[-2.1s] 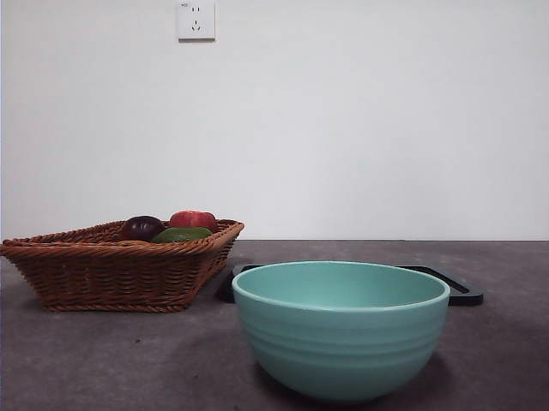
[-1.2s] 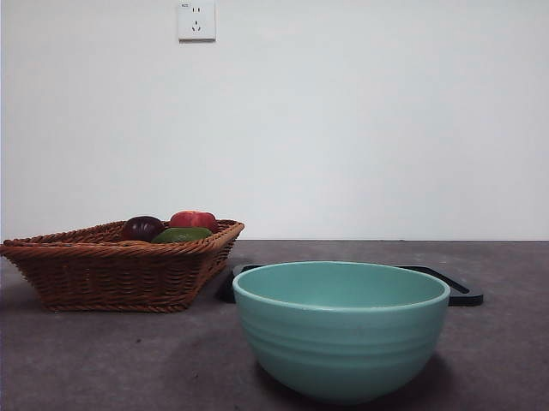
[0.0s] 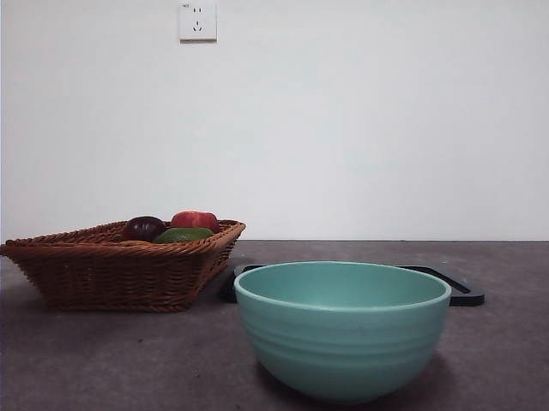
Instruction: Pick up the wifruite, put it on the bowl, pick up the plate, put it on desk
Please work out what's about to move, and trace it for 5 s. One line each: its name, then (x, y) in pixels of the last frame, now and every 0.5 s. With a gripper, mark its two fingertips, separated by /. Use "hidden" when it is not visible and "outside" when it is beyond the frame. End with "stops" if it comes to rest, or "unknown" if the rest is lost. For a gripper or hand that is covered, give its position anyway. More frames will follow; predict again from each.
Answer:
orange round fruit: (130, 262) (130, 262) (130, 262) (130, 262) (130, 262) (130, 262) (130, 262) (128, 251) (117, 183) (149, 103) (215, 34)
left gripper: outside outside outside outside (0, 94)/(73, 69) (68, 189)/(152, 176) (101, 256)/(173, 252) (103, 254)/(162, 256) (94, 183)/(153, 191) (118, 102)/(192, 110) (172, 34)/(268, 40)

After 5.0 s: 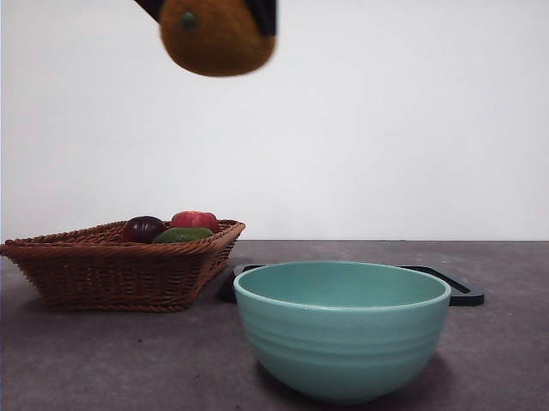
orange round fruit: (218, 32) (315, 162) (345, 285) (347, 323) (347, 329) stops
left gripper: (174, 31)/(271, 37) (277, 163)/(375, 174) (313, 282)/(407, 311) (311, 319)/(407, 341) (307, 280)/(414, 294) outside outside outside outside outside outside
right gripper: outside outside outside outside outside outside outside outside outside (433, 82)/(517, 143) (405, 228)/(494, 248)

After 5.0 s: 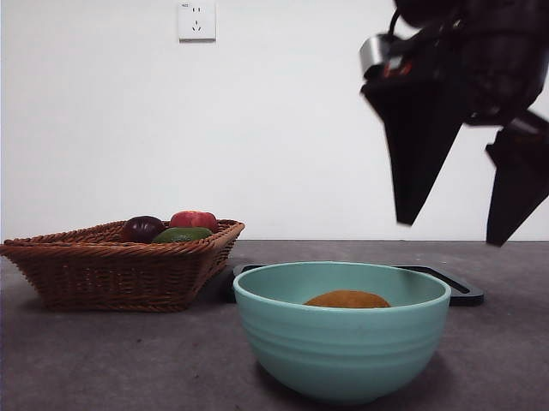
orange round fruit: (347, 331) (341, 331) (354, 328) (346, 273) (334, 241) (340, 252) hidden hidden hidden hidden hidden
teal bowl: (341, 330) (342, 330) (360, 329) (348, 274) (333, 239) (340, 254) (341, 259) stops
right gripper: (405, 224)/(494, 245) (400, 322)/(485, 319) (416, 320)/(428, 304) (395, 258)/(407, 249) (376, 226)/(384, 223) (375, 243)/(390, 247) (377, 167)/(420, 183) (386, 57)/(455, 78) outside outside outside

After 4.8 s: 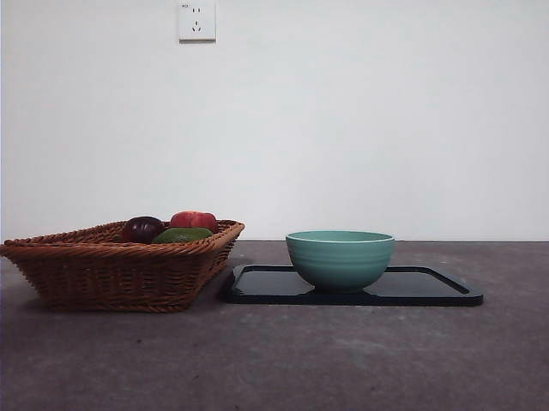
left gripper: outside outside outside (214, 19)/(322, 0) (234, 63)/(337, 31) (268, 113)/(357, 95) (294, 173)/(374, 164) (298, 209)/(377, 207) (302, 240)/(379, 242) (304, 250)/(377, 252) (307, 253)/(378, 255)

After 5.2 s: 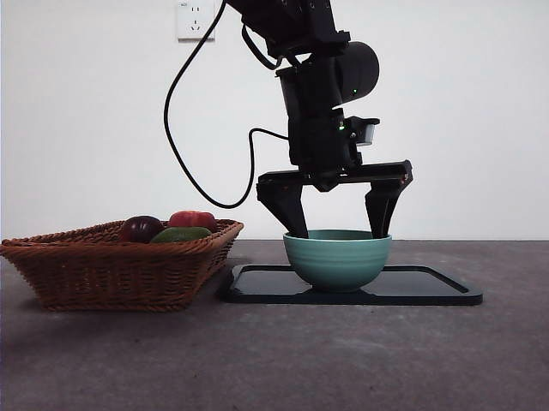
orange round fruit: hidden hidden hidden (330, 223) (309, 157) (257, 79) (183, 33) (138, 78) (131, 170) (131, 223) (134, 258)
left gripper: (308, 253)/(378, 255) (311, 261)/(375, 264) (313, 263)/(359, 267) (313, 223)/(358, 230) (288, 157)/(338, 166) (235, 79)/(288, 87) (157, 31)/(217, 45) (110, 76)/(175, 90) (105, 170)/(167, 179) (107, 224)/(164, 230) (110, 259)/(165, 262)

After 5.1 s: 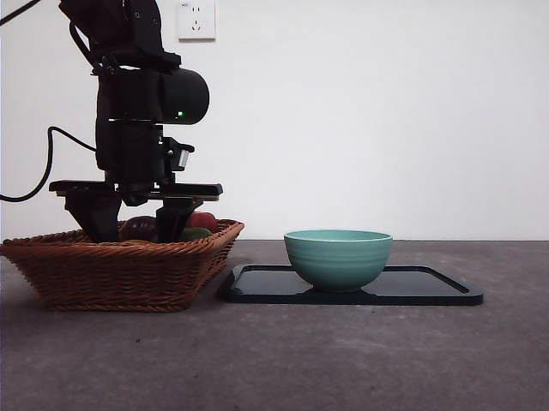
left gripper: (110, 263)/(165, 266) (98, 261)/(173, 266) (89, 194)/(170, 194) (61, 58)/(152, 32) outside outside outside outside outside outside outside
right gripper: outside outside outside outside outside outside outside outside outside (429, 46)/(522, 111) (358, 167)/(439, 190)

